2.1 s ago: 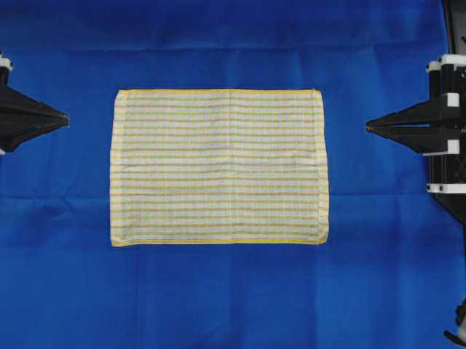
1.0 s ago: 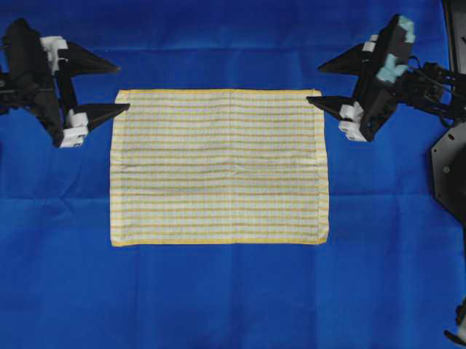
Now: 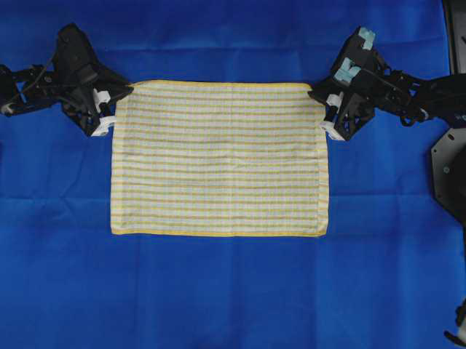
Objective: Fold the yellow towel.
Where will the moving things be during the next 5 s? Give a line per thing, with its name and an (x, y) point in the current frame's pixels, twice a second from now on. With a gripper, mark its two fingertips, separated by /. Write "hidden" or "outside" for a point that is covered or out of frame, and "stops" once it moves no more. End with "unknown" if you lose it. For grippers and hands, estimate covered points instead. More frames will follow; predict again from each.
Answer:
yellow checked towel: (220, 159) (220, 157) (219, 153) (220, 158) (220, 177) (218, 190) (218, 190) (219, 191) (219, 191) (219, 191) (218, 186)
robot's left gripper: (126, 86)/(129, 92) (125, 85)/(127, 90) (127, 77)/(130, 82) (129, 99)/(131, 105) (128, 161)/(128, 167) (123, 195)/(122, 201) (126, 192)/(124, 209) (128, 175)/(125, 211) (130, 134)/(133, 170) (124, 140)/(126, 173) (119, 153)/(119, 158)
robot's right gripper: (313, 94)/(316, 89) (311, 89)/(315, 84) (312, 80)/(315, 76) (317, 100)/(320, 95) (319, 155)/(321, 149) (323, 192)/(324, 186) (319, 205)/(320, 198) (315, 218)/(320, 181) (311, 163)/(324, 129) (314, 166)/(328, 135) (319, 155)/(322, 150)

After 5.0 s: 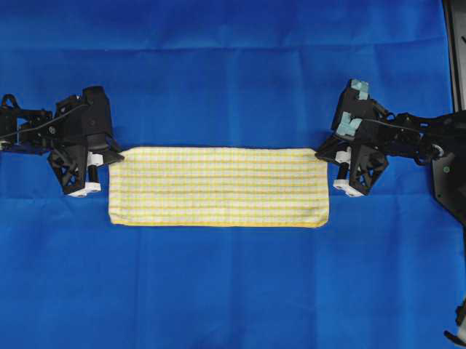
yellow checked towel: (218, 186) (217, 183) (221, 168) (227, 150) (238, 142) (255, 139) (271, 136) (273, 137) (266, 141) (254, 145) (238, 151)
robot's left gripper: (119, 153)/(120, 158) (120, 151)/(120, 156) (112, 136)/(112, 142) (117, 168)/(117, 174) (151, 209)/(150, 215) (236, 237)/(235, 243) (281, 246)/(279, 252) (296, 247)/(294, 254) (280, 243)/(279, 249) (230, 244)/(228, 250) (228, 238)/(224, 260)
robot's right gripper: (320, 155)/(322, 150) (316, 150)/(318, 144) (327, 141)/(328, 135) (326, 102)/(328, 97) (308, 48)/(312, 43) (286, 21)/(290, 16) (281, 17)/(286, 12) (293, 19)/(297, 13) (274, 24)/(278, 19) (228, 33)/(231, 27) (223, 43)/(227, 35)

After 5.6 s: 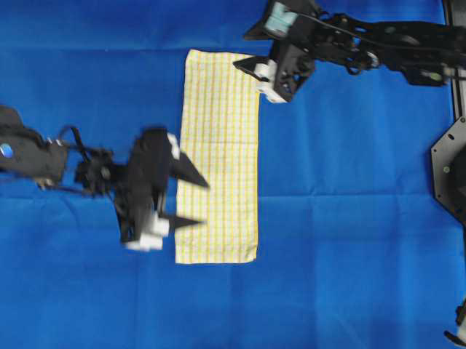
yellow checked towel: (218, 157) (218, 157) (218, 157) (218, 157) (218, 157) (219, 152) (219, 146) (220, 142) (220, 138) (219, 162) (219, 181)
robot's left gripper: (210, 184)/(206, 223) (176, 117)/(179, 156) (173, 108)/(178, 150) (186, 66)/(197, 105) (189, 41)/(205, 73) (187, 39)/(200, 61) (200, 47)/(202, 51) (196, 35)/(198, 39) (193, 41)/(195, 45) (184, 115)/(184, 121) (187, 184)/(186, 190)
robot's right gripper: (235, 64)/(251, 34) (271, 99)/(284, 65) (274, 105)/(286, 70) (262, 74)/(280, 43) (255, 68)/(276, 42) (249, 63)/(267, 44) (254, 55)/(259, 50) (255, 41)/(260, 37) (256, 44)/(261, 40) (254, 113)/(257, 107) (254, 178)/(256, 171)

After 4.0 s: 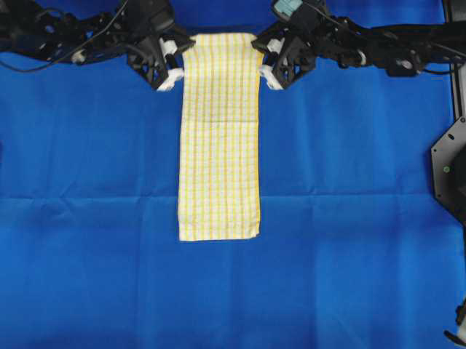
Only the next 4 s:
yellow checked towel: (220, 137) (219, 161) (219, 180) (219, 186) stops
robot's left gripper: (193, 39)/(196, 43) (184, 112)/(185, 118) (186, 182)/(186, 188) (188, 207)/(188, 213) (189, 211)/(188, 217) (187, 192)/(179, 234) (135, 167)/(128, 208) (82, 144)/(74, 185) (69, 140)/(62, 180)
robot's right gripper: (256, 43)/(261, 38) (254, 111)/(257, 105) (254, 177)/(256, 170) (253, 202)/(255, 195) (251, 211)/(253, 204) (251, 228)/(258, 189) (306, 203)/(307, 160) (360, 191)/(355, 147) (371, 187)/(366, 144)

